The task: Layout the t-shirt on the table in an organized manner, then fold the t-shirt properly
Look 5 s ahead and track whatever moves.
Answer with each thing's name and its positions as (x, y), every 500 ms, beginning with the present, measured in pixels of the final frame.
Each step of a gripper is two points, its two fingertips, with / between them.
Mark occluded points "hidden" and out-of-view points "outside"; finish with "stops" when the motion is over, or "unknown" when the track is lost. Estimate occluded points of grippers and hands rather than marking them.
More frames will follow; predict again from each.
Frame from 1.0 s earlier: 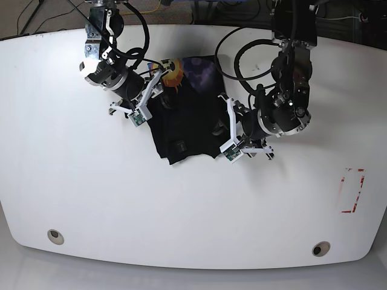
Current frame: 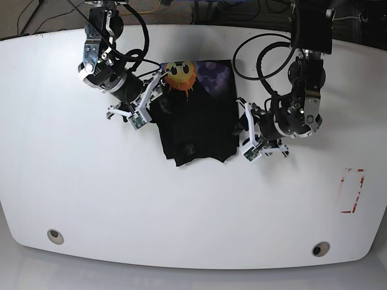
black printed t-shirt: (197, 111) (197, 111) (197, 111) (198, 110) (235, 115) (273, 110) (309, 103) (337, 98) (357, 97) (376, 98) (375, 102)
robot's left gripper: (241, 149)/(232, 139) (223, 173)/(211, 163) (189, 157)/(176, 149) (191, 121)/(179, 113) (231, 119)/(219, 111) (281, 109)/(270, 102) (315, 102)/(305, 95) (339, 99)/(329, 91) (364, 96)/(355, 88) (375, 102)/(366, 94) (375, 114)/(367, 106)
robot's right gripper: (169, 115)/(156, 123) (138, 129)/(124, 137) (100, 149)/(85, 155) (98, 148)/(82, 153) (99, 145)/(84, 149) (100, 141)/(85, 146) (100, 141)/(85, 146) (101, 137)/(86, 142) stops

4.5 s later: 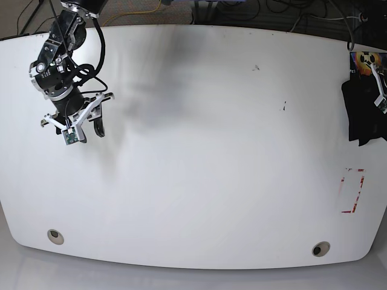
black printed t-shirt: (376, 98) (375, 102) (375, 105) stops
robot's left gripper: (375, 102)/(366, 94) (375, 114)/(367, 106) (376, 134)/(368, 124) (358, 152)/(348, 143) (318, 162)/(304, 156) (302, 117)/(287, 113) (282, 50)/(268, 45) (278, 10)/(265, 5) outside outside outside
robot's right gripper: (101, 137)/(86, 142) (102, 137)/(87, 142) (102, 137)/(87, 142) (102, 137)/(86, 142) (114, 142)/(98, 148) (123, 109)/(108, 114) (123, 63)/(109, 68) (126, 24)/(112, 28) outside outside outside

